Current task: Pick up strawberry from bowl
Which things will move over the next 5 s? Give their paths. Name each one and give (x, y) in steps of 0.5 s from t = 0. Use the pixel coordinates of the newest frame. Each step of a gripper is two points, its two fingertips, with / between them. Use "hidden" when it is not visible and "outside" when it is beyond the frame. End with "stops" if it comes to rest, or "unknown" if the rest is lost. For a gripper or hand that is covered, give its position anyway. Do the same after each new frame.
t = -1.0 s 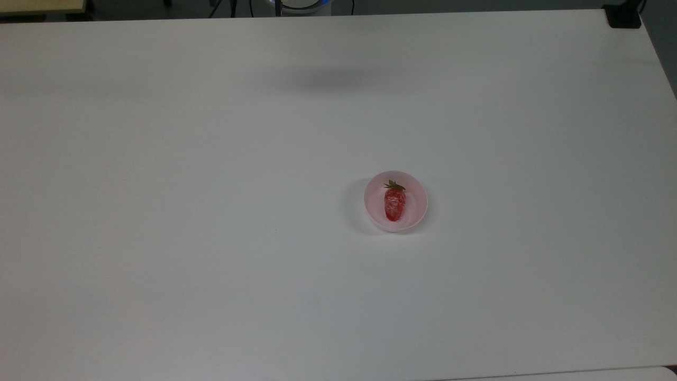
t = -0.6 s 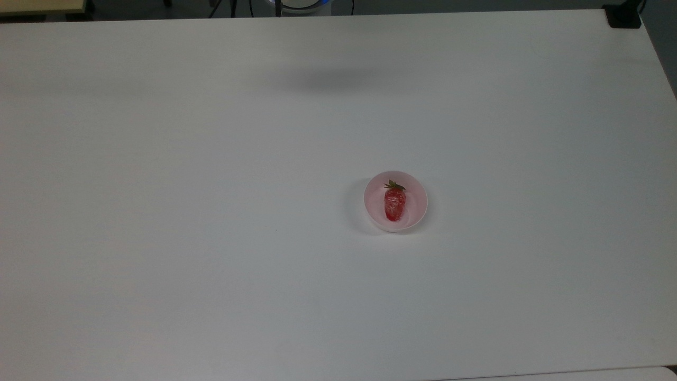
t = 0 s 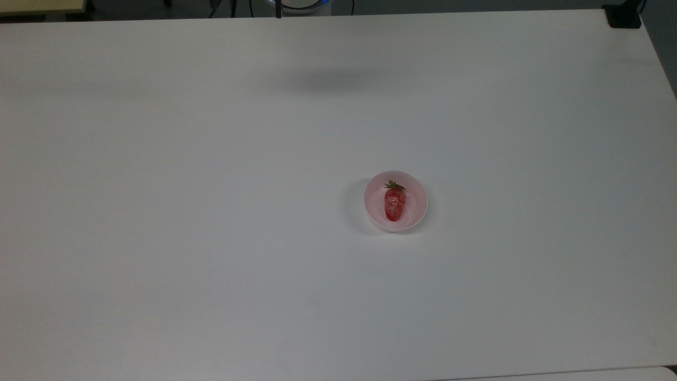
red strawberry: (395, 202) (395, 202) (395, 202) (395, 202) (395, 202) (395, 202) (395, 202) (391, 200) (392, 200) (375, 181) (328, 140)
gripper: (217, 9)/(276, 17) (243, 67)/(299, 70) (314, 129)/(365, 136) (345, 167)/(389, 187) (370, 177)/(407, 197) (378, 186)/(413, 206) (377, 192)/(408, 209) (382, 199)/(400, 208) (384, 200)/(400, 209) (389, 193)/(407, 201) (336, 152)/(356, 158)

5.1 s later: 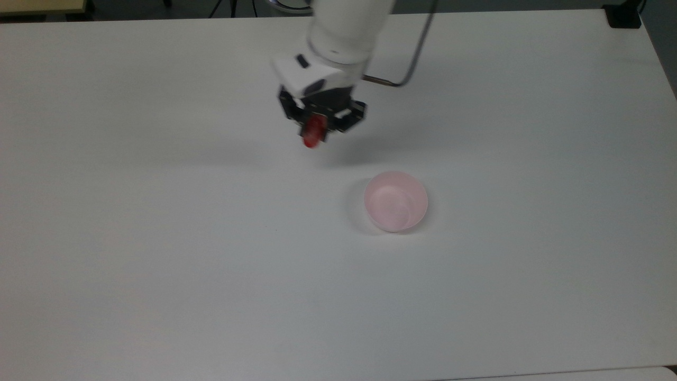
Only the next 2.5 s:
red strawberry: (315, 129) (239, 101) (262, 103) (282, 106) (280, 98) (282, 99)
gripper: (308, 136)/(328, 141) (226, 102)/(246, 103) (253, 105)/(270, 105) (260, 106)/(293, 107) (233, 56)/(285, 64) outside

